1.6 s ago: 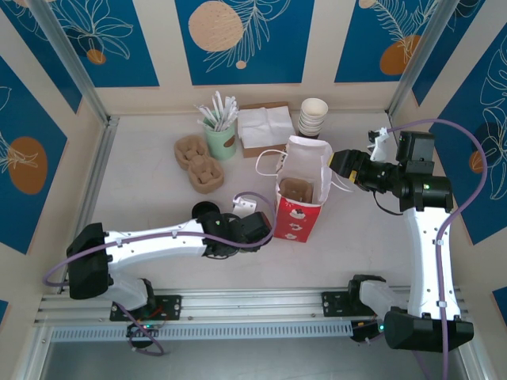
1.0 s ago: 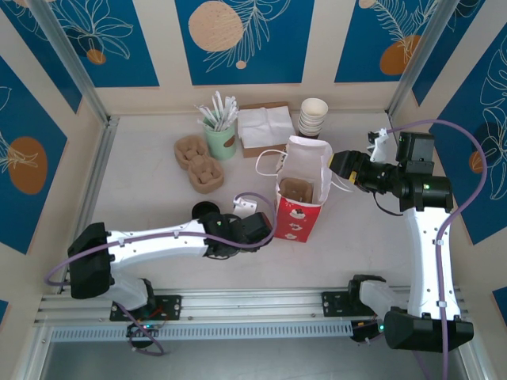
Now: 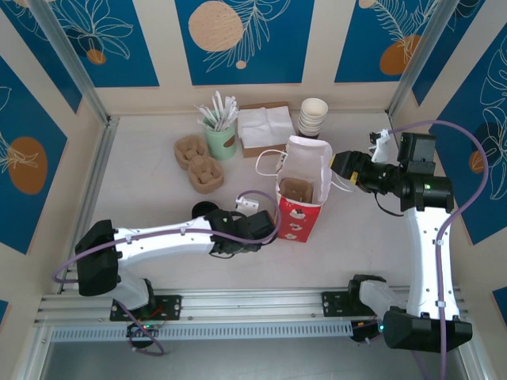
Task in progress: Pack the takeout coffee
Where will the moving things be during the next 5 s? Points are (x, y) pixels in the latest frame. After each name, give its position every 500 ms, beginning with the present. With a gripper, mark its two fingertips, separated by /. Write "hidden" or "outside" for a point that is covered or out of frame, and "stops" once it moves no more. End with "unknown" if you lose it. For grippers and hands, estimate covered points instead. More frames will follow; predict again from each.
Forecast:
green coffee cup with black lid: hidden hidden (241, 192) (245, 174) (259, 163) (263, 161) (265, 161) (265, 159) (268, 159) stops
robot's left gripper: (234, 229)/(254, 234) (228, 223)/(248, 228) (223, 188)/(244, 195) (226, 163)/(247, 173) (242, 149)/(262, 159) (244, 149)/(264, 160) (245, 148)/(264, 159) (245, 146)/(264, 157) (249, 146)/(269, 158) stops
robot's right gripper: (331, 163)/(344, 171) (335, 152)/(348, 160) (331, 132)/(344, 136) (310, 137)/(324, 131) (309, 124)/(323, 114) (308, 139)/(321, 126) (299, 138)/(309, 125) (300, 151)/(308, 141) (298, 149)/(301, 144) (296, 152)/(300, 146) (295, 150)/(295, 150)

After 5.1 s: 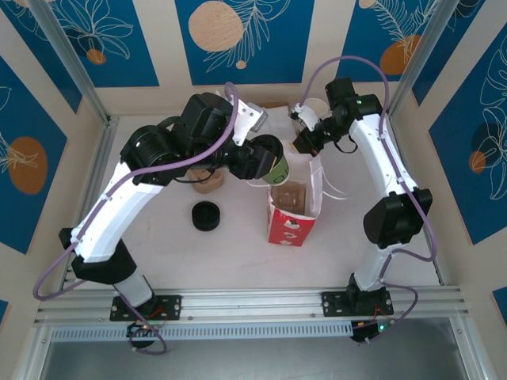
green coffee cup with black lid: (270, 160) (269, 166) (267, 172) (266, 177) (266, 185) (266, 193) hidden hidden hidden hidden hidden
red and white paper bag: (294, 194) (283, 198) (272, 201) (261, 205) (260, 209) (259, 213) (257, 211) (254, 206) (255, 205) stops
brown pulp cup carrier: (288, 202) (280, 206) (272, 211) (265, 215) (263, 219) (261, 222) (257, 221) (251, 218) (253, 218) (256, 220) (257, 220)
robot's left gripper: (251, 146)/(271, 159) (252, 146)/(272, 158) (251, 157)/(271, 169) (250, 166)/(269, 177) (253, 174)/(272, 184) (254, 179)/(272, 189) (252, 185)/(270, 194) (256, 185)/(273, 195) (264, 188)/(281, 200) (259, 187)/(276, 199) (255, 182)/(273, 193)
robot's right gripper: (293, 148)/(293, 147) (284, 149)/(284, 149) (280, 153)/(280, 153) (276, 156)/(276, 156) (274, 157)/(274, 157) (274, 162)/(274, 162) (274, 165)/(274, 165) (277, 173)/(277, 173) (273, 165)/(274, 165) stops

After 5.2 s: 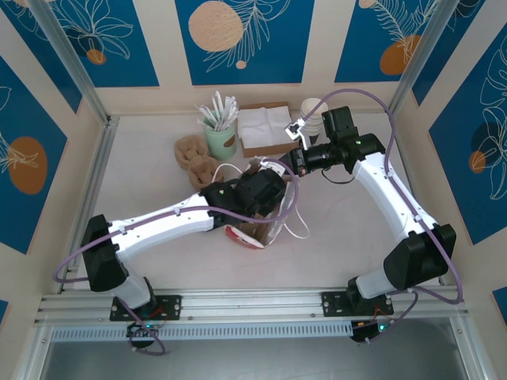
red and white paper bag: (258, 204) (260, 201) (258, 200) (257, 199) (257, 198) (256, 198) (254, 198) (251, 197) (251, 197) (254, 196) (256, 196)
robot's right gripper: (273, 168)/(273, 168) (273, 164)/(273, 164) (273, 161)/(273, 161) (272, 161)/(272, 161) (270, 163)/(270, 163) (269, 163)/(269, 163) (268, 162)/(268, 162) (266, 152)/(269, 152) (276, 130)/(284, 132) (307, 133)/(319, 134) (308, 162)/(320, 167)

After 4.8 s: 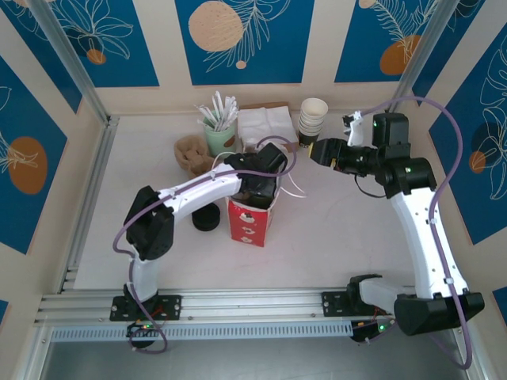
robot's left gripper: (252, 183)/(269, 187) (253, 183)/(271, 187) (252, 182)/(272, 187) (248, 183)/(274, 189) (247, 184)/(274, 189) (247, 185)/(274, 189) (249, 185)/(277, 189) (246, 178)/(276, 179) (244, 177)/(275, 178) (251, 174)/(281, 178) (254, 175)/(284, 178)
robot's right gripper: (309, 150)/(321, 154) (303, 167)/(314, 172) (295, 167)/(307, 173) (293, 166)/(305, 173) (284, 172)/(297, 178) (294, 174)/(295, 175) (299, 176)/(299, 176) (300, 174)/(300, 174) (296, 171)/(296, 171) (301, 172)/(301, 172) (303, 172)/(304, 172)

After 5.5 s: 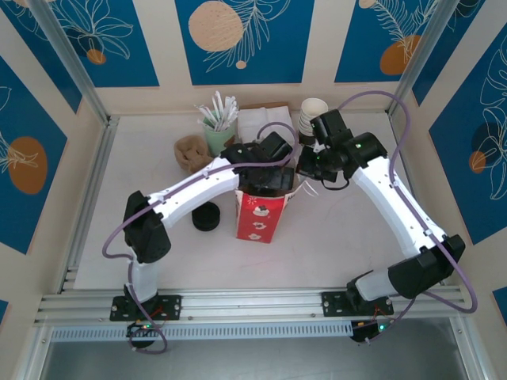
green coffee cup with black lid: (265, 192) (269, 190) (273, 189) (276, 188) (277, 186) (277, 186) (276, 186) (267, 188) (264, 189) (264, 189) (261, 194)
red and white paper bag: (266, 191) (270, 190) (274, 189) (277, 188) (279, 188) (280, 188) (280, 187) (276, 192) (274, 194) (270, 191) (262, 195)
brown pulp cup carrier: hidden hidden hidden (276, 199) (276, 199) (276, 199) (276, 199) (270, 205) (268, 206) (266, 204) (260, 207)
robot's left gripper: (254, 176)/(284, 180) (265, 177)/(294, 181) (269, 175)/(297, 181) (274, 160)/(303, 166) (239, 119)/(271, 120) (190, 119)/(222, 114) (185, 120)/(217, 115) (186, 123)/(218, 119) (187, 122)/(218, 117) (188, 125)/(219, 119) (183, 133)/(214, 129)
robot's right gripper: (303, 170)/(304, 170) (307, 169)/(308, 169) (315, 148)/(326, 153) (306, 149)/(318, 153) (299, 151)/(313, 155) (303, 153)/(318, 156) (297, 156)/(301, 156) (289, 159)/(290, 159) (287, 161)/(288, 161) (283, 159)/(283, 159) (276, 171)/(284, 173)

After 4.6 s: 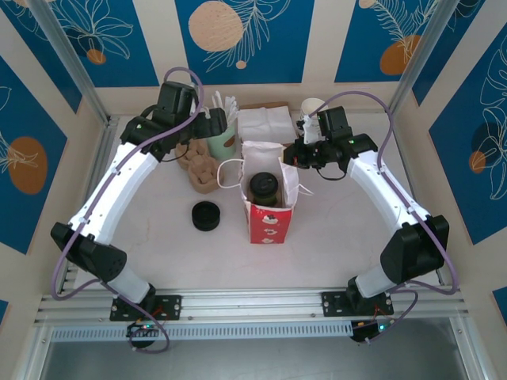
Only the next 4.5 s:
red and white paper bag: (269, 191) (261, 196) stops
robot's left gripper: (187, 125)/(218, 120) (182, 131)/(213, 127) (178, 125)/(211, 122) (172, 115)/(202, 112) (179, 119)/(200, 115) (187, 114)/(202, 109) (192, 118)/(201, 115) (194, 124)/(200, 121) stops
robot's right gripper: (282, 159)/(282, 159) (275, 171)/(285, 174) (279, 143)/(292, 144) (297, 124)/(309, 124) (298, 129)/(308, 129) (298, 137)/(308, 137) stops

